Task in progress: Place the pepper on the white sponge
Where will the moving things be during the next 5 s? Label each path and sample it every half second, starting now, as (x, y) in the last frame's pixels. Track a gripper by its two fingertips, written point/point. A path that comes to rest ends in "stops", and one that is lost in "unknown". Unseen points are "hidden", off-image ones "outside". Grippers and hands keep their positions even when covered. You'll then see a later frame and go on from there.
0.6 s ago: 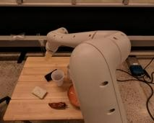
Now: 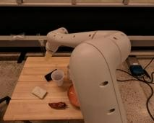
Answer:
robot's right gripper: (46, 60)/(49, 46) (46, 60)/(49, 46) (46, 60)/(49, 46) (46, 60)/(49, 46) (46, 60)/(49, 46) (43, 64)/(45, 49) (40, 79)/(41, 61) (47, 93)/(48, 74) (51, 106)/(49, 87) (56, 109)/(54, 91) (58, 108)/(59, 90)

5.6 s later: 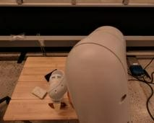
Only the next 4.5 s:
dark red pepper: (58, 106) (57, 104) (56, 101) (51, 96) (41, 91) (33, 91) (34, 91) (36, 90) stops
robot's right gripper: (57, 110)/(57, 92) (56, 109)/(56, 97) (57, 103)/(56, 101) (52, 97)/(52, 96) (39, 93)/(39, 92) (32, 93)/(32, 92) (34, 93)/(34, 92) (36, 93)/(35, 91) (37, 97)/(35, 87) (37, 98)/(34, 85)

